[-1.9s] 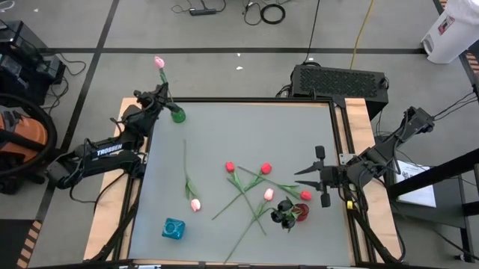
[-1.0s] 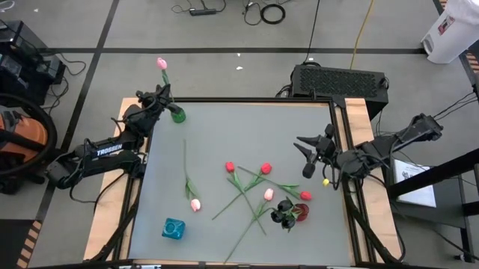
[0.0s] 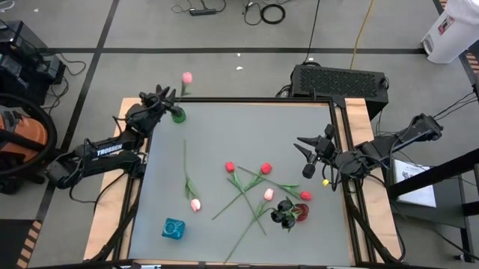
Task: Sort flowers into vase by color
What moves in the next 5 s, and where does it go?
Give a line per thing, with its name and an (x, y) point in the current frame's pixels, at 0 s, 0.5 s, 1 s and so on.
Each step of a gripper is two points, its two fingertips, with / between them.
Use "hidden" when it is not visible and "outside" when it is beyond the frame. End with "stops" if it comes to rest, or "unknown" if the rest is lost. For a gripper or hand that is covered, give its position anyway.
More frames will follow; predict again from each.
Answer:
robot's left gripper: (171, 87)/(176, 90) (173, 89)/(178, 92) (186, 107)/(189, 112) (195, 136)/(195, 142) (197, 160)/(194, 166) (198, 171)/(195, 178) (200, 170)/(198, 177) (193, 179)/(190, 186) (193, 174)/(190, 181) (189, 181)/(185, 186) (192, 182)/(186, 186)

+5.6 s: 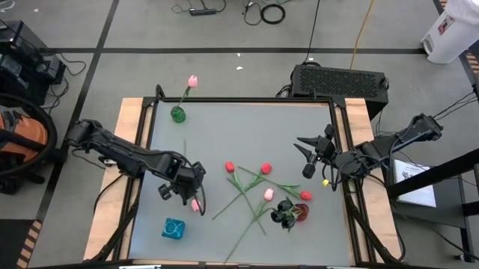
pink tulip: (189, 182) (189, 181) (189, 181) (189, 180) (189, 180) (189, 180) (187, 178) (188, 176) (190, 175) (201, 171) (207, 167)
robot's left gripper: (192, 184)/(186, 188) (191, 185)/(186, 189) (191, 185)/(185, 188) (193, 180)/(188, 184) (192, 183)/(187, 187) (190, 182)/(185, 186) (190, 181)/(185, 185) (188, 183)/(187, 183) (190, 183)/(190, 183) (203, 177)/(203, 177) (212, 169)/(212, 169)

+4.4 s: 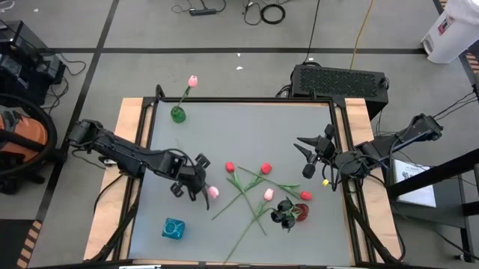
pink tulip: (198, 172) (210, 170) (197, 159) (179, 139) (156, 113) (147, 104) (147, 105) (146, 106) (146, 106) (154, 108) (162, 97)
robot's left gripper: (201, 178)/(200, 178) (210, 170)/(210, 170) (206, 161)/(206, 161) (178, 132)/(178, 132) (153, 107)/(153, 107) (150, 106)/(150, 106) (151, 108)/(151, 108) (147, 106)/(147, 106) (149, 107)/(149, 107) (156, 108)/(156, 108) (163, 97)/(163, 97)

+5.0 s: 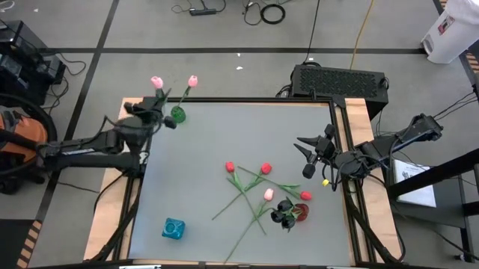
pink tulip: (162, 97) (161, 87) (161, 81) (163, 80) (164, 79) (166, 78) (167, 79) (169, 80) (172, 81) (184, 84) (188, 86)
robot's left gripper: (163, 97)/(163, 97) (160, 83)/(160, 83) (163, 80)/(163, 80) (165, 80)/(165, 80) (165, 79)/(165, 79) (166, 79)/(166, 79) (167, 79)/(167, 79) (170, 81)/(170, 81) (170, 82)/(172, 84) (169, 91)/(173, 93) (167, 104)/(170, 106)

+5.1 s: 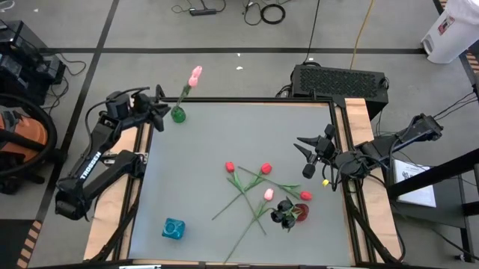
robot's left gripper: (168, 106)/(170, 109) (176, 120)/(177, 124) (182, 133)/(182, 137) (194, 140)/(194, 143) (212, 155)/(213, 157) (222, 163)/(223, 164) (222, 166)/(222, 169) stops
robot's right gripper: (294, 143)/(297, 139) (294, 143)/(297, 139) (294, 143)/(297, 139) (294, 143)/(297, 139) (294, 143)/(297, 139) (294, 143)/(297, 139) (294, 143)/(297, 139) (294, 143)/(297, 139) (293, 145)/(296, 140) (291, 153)/(293, 148) (299, 145)/(301, 140)

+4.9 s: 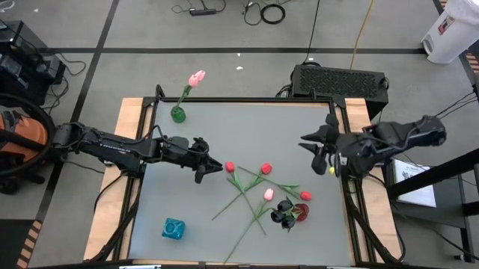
robot's right gripper: (299, 143)/(301, 138) (293, 153)/(294, 147) (286, 157)/(286, 152) (280, 168)/(281, 164) (285, 180)/(285, 176) (281, 186)/(281, 181) (279, 186)/(280, 182) (280, 188)/(281, 184) (281, 189)/(281, 185) stops

